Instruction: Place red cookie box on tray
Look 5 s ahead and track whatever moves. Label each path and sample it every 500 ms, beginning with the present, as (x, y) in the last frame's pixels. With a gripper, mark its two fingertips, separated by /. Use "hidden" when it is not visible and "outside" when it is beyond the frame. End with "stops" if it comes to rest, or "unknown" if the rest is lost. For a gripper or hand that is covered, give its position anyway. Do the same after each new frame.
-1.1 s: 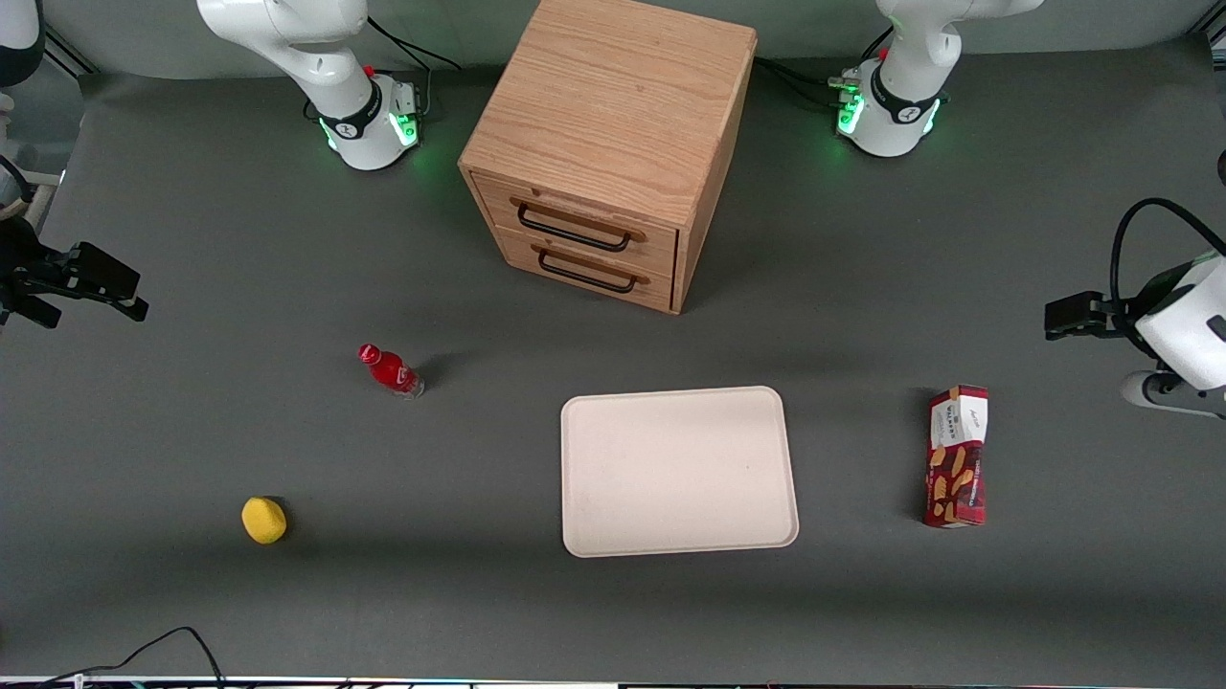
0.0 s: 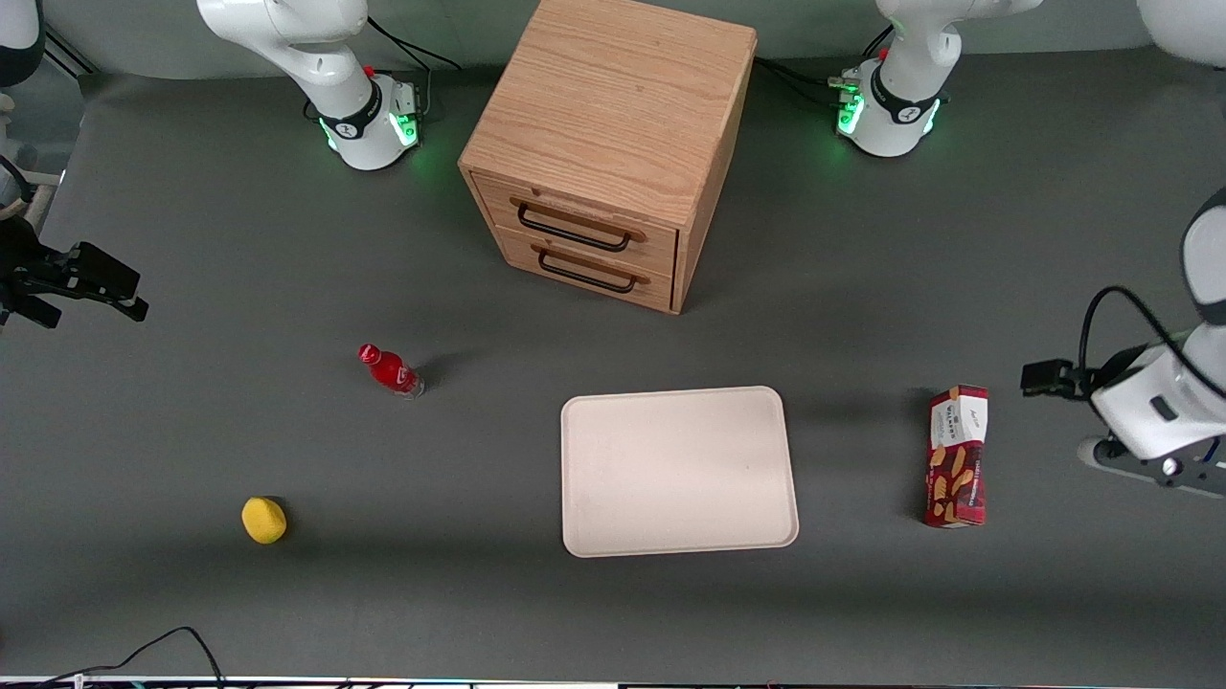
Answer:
red cookie box: (956, 457) (956, 457) (956, 457) (956, 457) (956, 457) (963, 454) (910, 442) (799, 425) (764, 445) (764, 461) (763, 467)
gripper: (1027, 391)/(1106, 409) (1019, 415)/(1095, 432) (988, 456)/(1056, 471) (946, 471)/(1005, 486) (935, 472)/(975, 482) (951, 471)/(961, 473) (901, 461)/(910, 460) (789, 442)/(798, 441) (757, 463)/(765, 462) (757, 479)/(764, 479) (754, 481)/(801, 479)

